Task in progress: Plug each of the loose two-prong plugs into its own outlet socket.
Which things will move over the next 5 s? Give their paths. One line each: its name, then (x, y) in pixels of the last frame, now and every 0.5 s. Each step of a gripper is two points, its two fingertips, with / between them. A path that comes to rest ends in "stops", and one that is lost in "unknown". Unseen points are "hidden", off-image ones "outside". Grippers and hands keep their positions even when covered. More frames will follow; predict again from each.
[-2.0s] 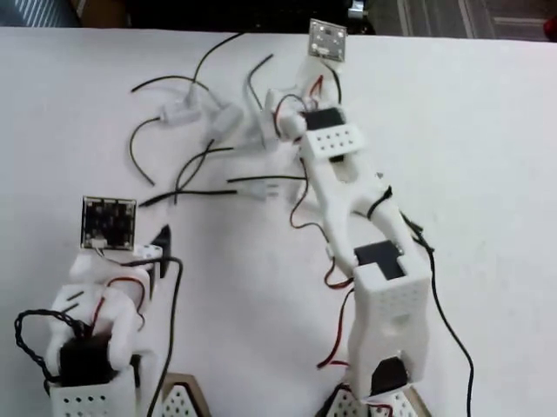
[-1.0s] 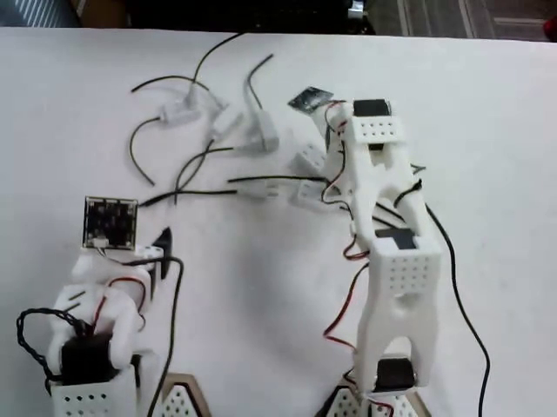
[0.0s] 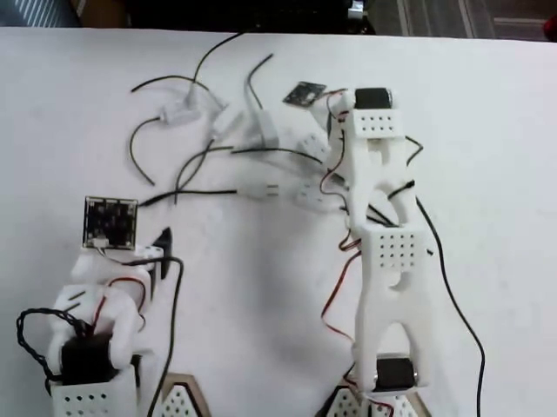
white two-prong plug with black cord: (332, 171) (335, 178) (323, 240) (317, 261) (314, 267) (316, 256) (320, 235) (285, 211) (252, 217) (245, 233) (251, 243)
left gripper: (169, 227)/(126, 221) (169, 227)/(126, 221) (169, 227)/(126, 221) (169, 227)/(126, 221) (169, 227)/(126, 221) (169, 226)/(126, 220) (168, 224)/(125, 218) (181, 206)/(138, 202) (190, 195)/(147, 190) (211, 204)/(169, 193) (245, 222)/(205, 202)
right gripper: (340, 180)/(347, 171) (341, 188)/(349, 179) (329, 248)/(336, 240) (322, 269)/(331, 261) (319, 275)/(328, 266) (321, 266)/(330, 257) (325, 246)/(335, 238) (287, 227)/(298, 222) (247, 229)/(260, 222) (234, 239)/(246, 230) (235, 248)/(246, 236)

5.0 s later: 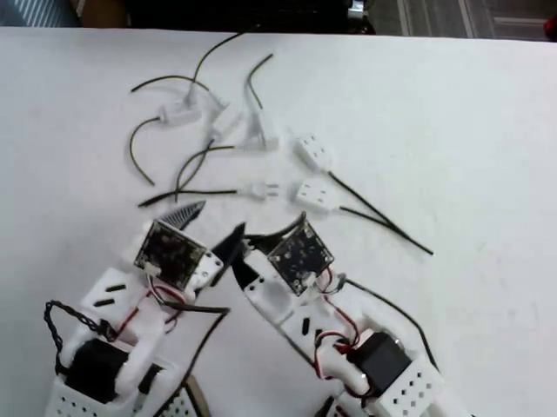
white two-prong plug with black cord: (251, 243) (306, 196) (393, 165) (407, 164) (421, 163) (426, 162) (426, 162) (426, 162) (418, 162) (413, 162) (359, 183)
white outlet socket with black cord: (321, 199) (321, 199) (321, 199) (321, 199) (321, 199) (320, 201) (318, 203) (294, 209) (277, 223) (278, 226) (277, 228)
left gripper: (245, 222)/(205, 202) (237, 215)/(190, 192) (255, 224)/(222, 184) (280, 221)/(255, 182) (305, 217)/(287, 181) (311, 215)/(301, 183) (305, 215)/(302, 189) (287, 221)/(282, 197) (275, 238)/(265, 215) (283, 236)/(265, 202) (238, 234)/(213, 209)
right gripper: (235, 248)/(246, 236) (288, 192)/(305, 189) (379, 151)/(394, 160) (394, 150)/(409, 158) (408, 148)/(423, 157) (414, 148)/(429, 156) (414, 148)/(429, 156) (414, 148)/(429, 156) (405, 147)/(419, 155) (399, 147)/(414, 155) (343, 177)/(358, 179)

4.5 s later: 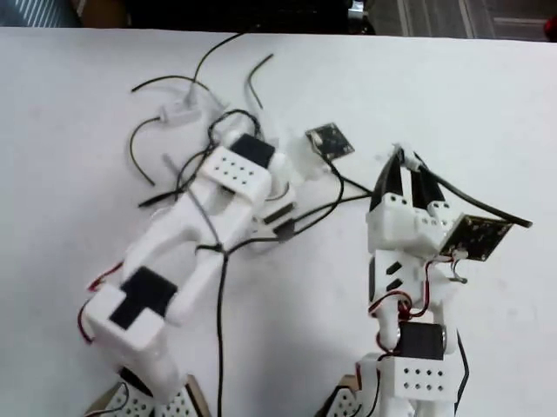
white two-prong plug with black cord: (413, 162) (359, 183) (306, 203) (271, 215) (267, 216) (265, 218) (264, 220) (265, 229) (265, 229) (275, 232) (279, 233)
white outlet socket with black cord: (278, 226) (277, 228) (277, 230) (277, 231) (277, 232) (277, 234) (278, 235) stops
left gripper: (283, 236)/(265, 202) (238, 234)/(213, 209) (194, 232)/(160, 216) (167, 231)/(129, 221) stops
right gripper: (399, 147)/(414, 155) (343, 177)/(358, 179) (287, 207)/(301, 203) (252, 224)/(266, 217) (251, 224)/(265, 218) (252, 226)/(266, 221) (253, 228)/(267, 223) (259, 241)/(272, 235) (259, 241)/(272, 235) (266, 240)/(281, 237) (269, 240)/(285, 240)

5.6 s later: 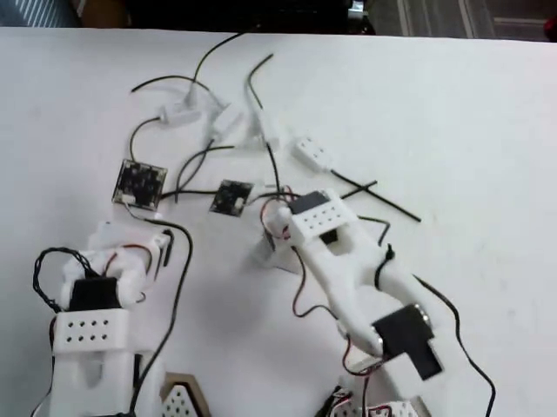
white two-prong plug with black cord: (277, 220) (261, 215) (253, 203) (247, 155) (228, 139) (240, 140) (241, 139) (240, 140) (243, 145) (245, 151) (247, 154)
white two-prong plug with black cord: (249, 191) (249, 191) (249, 191) (249, 191) (249, 191) (249, 191) (248, 192) (256, 192) (276, 189) (297, 187) (320, 211)
white outlet socket with black cord: (276, 238) (262, 234) (256, 235) (251, 189) (225, 170) (224, 164) (225, 165) (227, 169) (234, 176) (241, 182) (245, 186)
right gripper: (267, 232)/(283, 232) (253, 226)/(269, 226) (245, 213)/(261, 215) (237, 162)/(251, 168) (216, 146)/(229, 153) (226, 161)/(250, 148) (237, 184)/(259, 167) (252, 197)/(270, 181) (278, 195)/(292, 181) (303, 193)/(313, 180) (327, 219)/(335, 207)

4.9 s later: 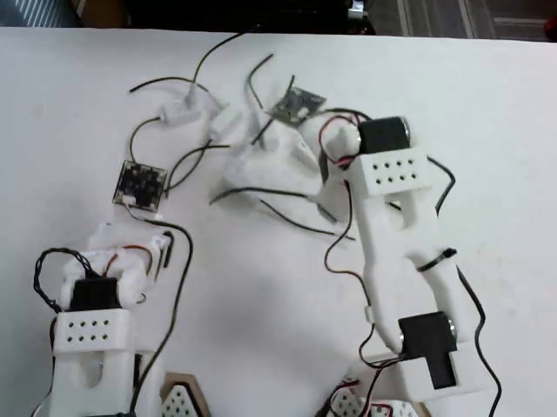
white two-prong plug with black cord: (319, 201) (322, 253) (312, 260) (312, 264) (314, 264) (316, 267) (314, 271) (312, 277) (312, 285) (311, 285) (306, 251)
right gripper: (327, 208)/(335, 196) (328, 261)/(335, 249) (316, 268)/(325, 258) (317, 273)/(326, 262) (319, 273)/(328, 263) (321, 275)/(329, 265) (317, 279)/(327, 269) (315, 286)/(325, 276) (314, 294)/(324, 284) (313, 294)/(323, 285) (306, 263)/(316, 255)

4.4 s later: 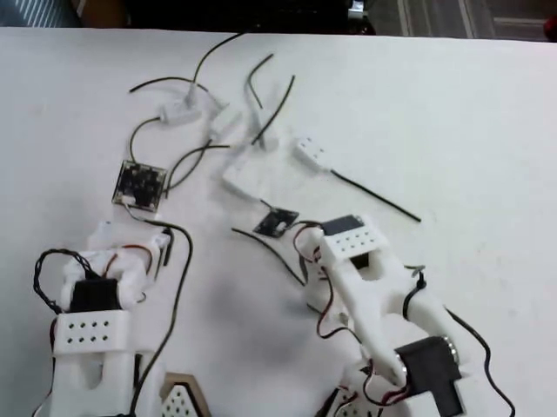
white two-prong plug with black cord: (312, 292) (307, 258) (302, 225) (274, 207) (243, 220) (237, 235) (283, 222) (354, 194) (425, 167) (450, 163) (455, 164)
left gripper: (168, 229)/(130, 219) (168, 229)/(130, 218) (168, 228)/(130, 217) (181, 211)/(141, 200) (202, 190)/(162, 178) (229, 187)/(190, 169) (252, 184)/(214, 163) (268, 174)/(232, 154) (285, 164)/(250, 144) (319, 167)/(284, 150) (334, 170)/(298, 155)
right gripper: (314, 301)/(324, 291) (307, 269)/(318, 261) (300, 238)/(311, 230) (269, 217)/(282, 210) (235, 225)/(249, 217) (228, 238)/(243, 229) (272, 220)/(287, 214) (342, 185)/(356, 185) (412, 149)/(426, 156) (438, 144)/(451, 153) (444, 145)/(457, 154)

